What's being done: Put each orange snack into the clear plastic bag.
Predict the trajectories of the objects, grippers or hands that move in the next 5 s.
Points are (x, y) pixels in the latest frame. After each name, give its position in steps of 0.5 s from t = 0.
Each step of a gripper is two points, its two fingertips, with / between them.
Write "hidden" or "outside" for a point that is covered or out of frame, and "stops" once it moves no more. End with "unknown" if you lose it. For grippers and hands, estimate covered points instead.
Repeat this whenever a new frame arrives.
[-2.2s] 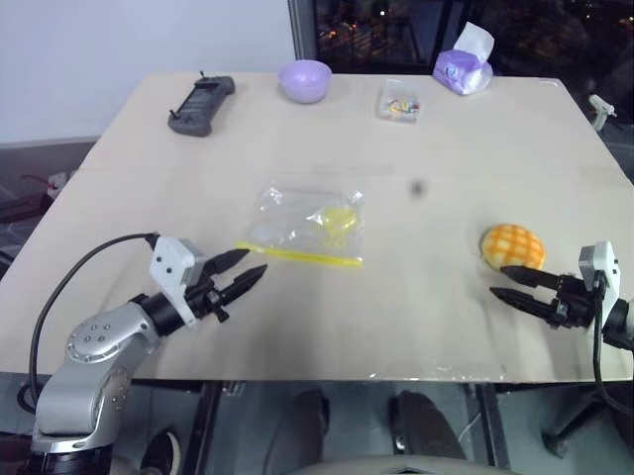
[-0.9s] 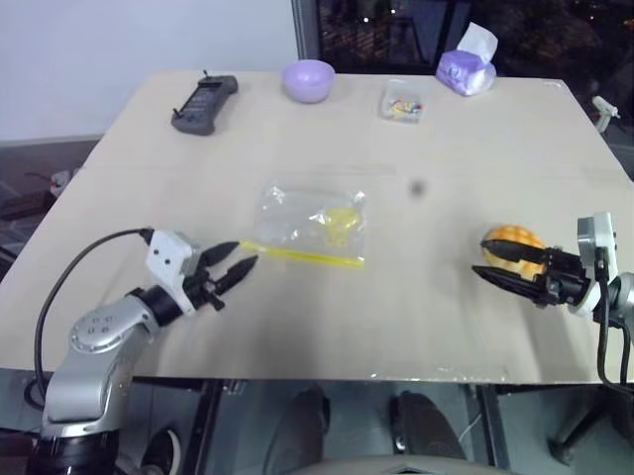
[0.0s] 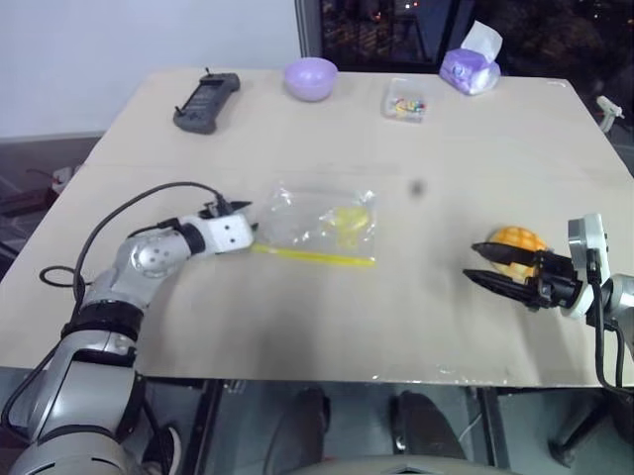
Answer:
clear plastic bag with yellow zipper: (318, 225) (327, 225) (331, 225) (338, 224) (356, 223) (373, 221) (381, 219) (371, 211) (360, 198) (350, 191) (341, 191)
left gripper: (253, 203)/(259, 226) (267, 216)/(272, 232) (278, 228)/(283, 236) (291, 231)/(295, 233) (310, 219)/(313, 221) (329, 206)/(332, 208) (339, 201)/(342, 203) (323, 195)/(326, 198) (310, 187)/(318, 203) (307, 190)/(318, 215) (313, 201)/(320, 218)
right gripper: (472, 246)/(463, 271) (471, 247)/(462, 271) (471, 247)/(462, 272) (467, 248)/(458, 273) (448, 247)/(438, 272) (429, 245)/(419, 271) (416, 243)/(409, 260) (409, 233)/(407, 237) (399, 211)/(398, 215) (389, 196)/(388, 201) (382, 194)/(381, 199)

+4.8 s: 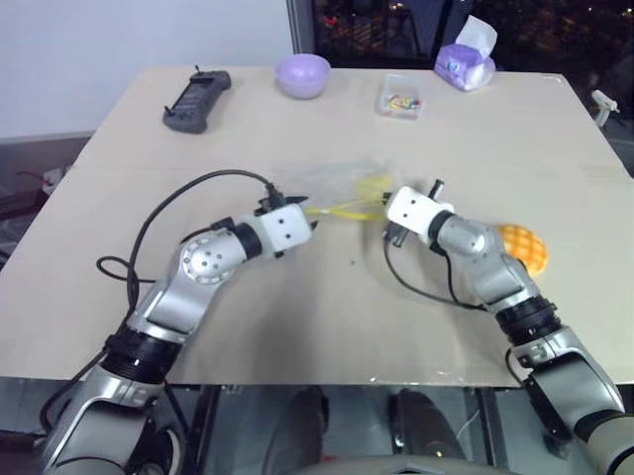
clear plastic bag with yellow zipper: (342, 191) (340, 191) (342, 192) (345, 193) (349, 193) (353, 193) (359, 196) (358, 188) (359, 188) (365, 189) (372, 191)
round orange bun: (514, 249) (514, 249) (514, 249) (514, 249) (514, 249) (514, 249) (514, 249) (514, 249) (514, 249) (481, 242) (433, 234)
left gripper: (309, 198)/(318, 222) (320, 205)/(323, 213) (322, 208)/(324, 212) (325, 209)/(327, 213) (328, 210)/(330, 214) (340, 208)/(342, 212) (337, 203)/(339, 207) (335, 202)/(337, 206) (335, 205)/(337, 209) (342, 204)/(343, 208) (350, 203)/(352, 207)
right gripper: (383, 194)/(382, 199) (379, 193)/(378, 198) (378, 199)/(377, 204) (377, 207)/(376, 212) (377, 207)/(375, 211) (369, 189)/(353, 218) (371, 187)/(357, 232) (489, 193)/(457, 226) (514, 233)/(487, 251) (479, 230)/(459, 247) (431, 224)/(418, 241)

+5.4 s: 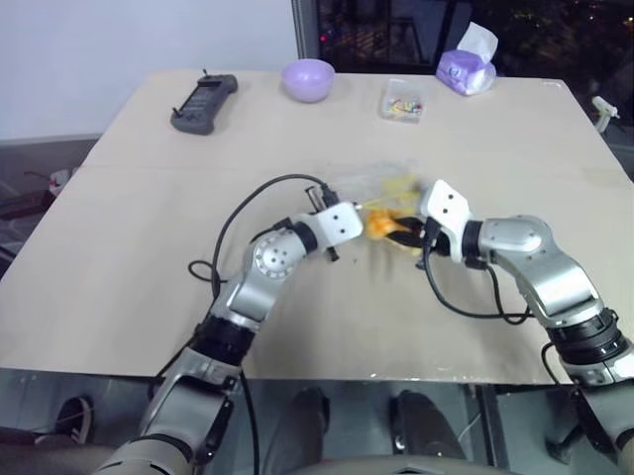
clear plastic bag with yellow zipper: (376, 192) (378, 192) (381, 191) (384, 192) (376, 194) (372, 196) (387, 201) (392, 202) (400, 204) (403, 203) (411, 194)
round orange bun: (394, 227) (402, 222) (410, 218) (411, 206) (398, 195) (385, 199) (404, 203) (412, 217) (413, 219) (413, 216) (414, 201)
left gripper: (357, 203)/(359, 207) (357, 203)/(359, 207) (357, 204)/(359, 208) (367, 210)/(369, 214) (378, 215)/(380, 219) (384, 216)/(386, 220) (386, 215)/(388, 219) (387, 211)/(389, 215) (387, 210)/(389, 214) (386, 207)/(388, 211) (381, 195)/(383, 198)
right gripper: (393, 219)/(385, 236) (402, 215)/(394, 231) (411, 211)/(403, 226) (412, 199)/(403, 212) (399, 190)/(391, 203) (386, 194)/(374, 210) (408, 193)/(388, 220) (408, 206)/(395, 234) (444, 215)/(431, 243) (456, 211)/(445, 234) (460, 196)/(456, 204)

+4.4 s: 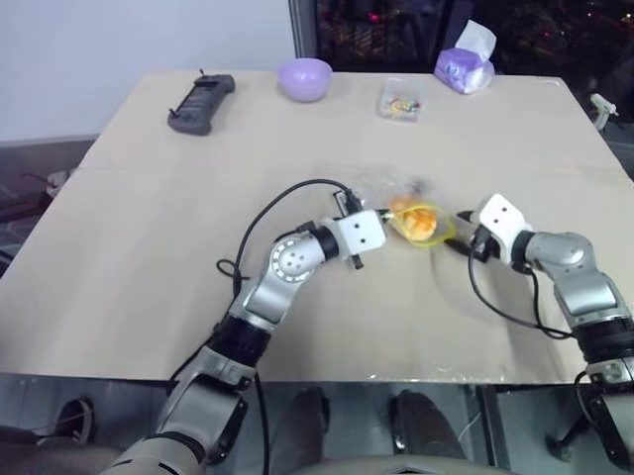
clear plastic bag with yellow zipper: (401, 205) (410, 196) (418, 188) (422, 193) (413, 193) (409, 197) (412, 207) (413, 212) (412, 213) (411, 212) (397, 207)
round orange bun: (413, 219) (414, 204) (416, 193) (418, 196) (411, 205) (408, 213) (409, 218) (410, 222) (410, 222) (409, 221) (401, 214)
left gripper: (387, 210)/(389, 214) (382, 197)/(384, 201) (377, 182)/(379, 186) (377, 172)/(379, 176) (374, 178)/(376, 182) (370, 182)/(372, 186) (369, 185)/(371, 189) (370, 188)/(372, 192) (368, 188)/(370, 192) (366, 186)/(368, 190) (351, 184)/(353, 188)
right gripper: (456, 214)/(443, 240) (459, 199)/(453, 210) (465, 182)/(457, 192) (463, 191)/(455, 209) (438, 175)/(431, 196) (441, 165)/(433, 188) (429, 169)/(423, 191) (372, 177)/(369, 200) (368, 183)/(367, 198) (367, 187)/(367, 195) (377, 187)/(377, 195)

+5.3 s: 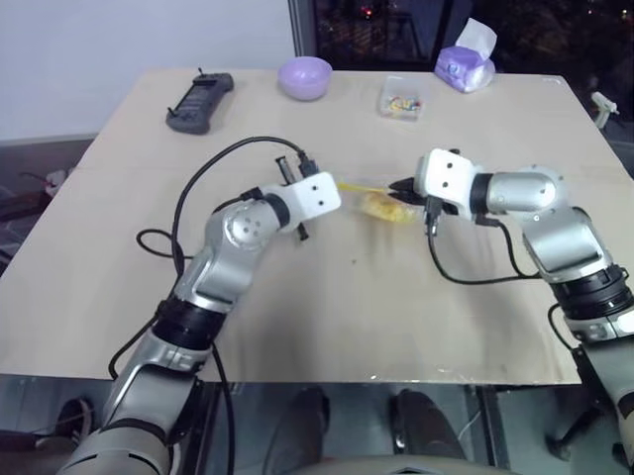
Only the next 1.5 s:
clear plastic bag with yellow zipper: (380, 200) (377, 185) (374, 196) (371, 223)
round orange bun: (390, 206) (387, 192) (389, 198) (388, 215)
left gripper: (334, 182)/(336, 186) (339, 158)/(340, 162) (334, 193)/(341, 208) (320, 255)/(334, 282)
right gripper: (388, 186)/(387, 194) (423, 167)/(421, 174) (442, 185)/(436, 204) (456, 234)/(446, 265)

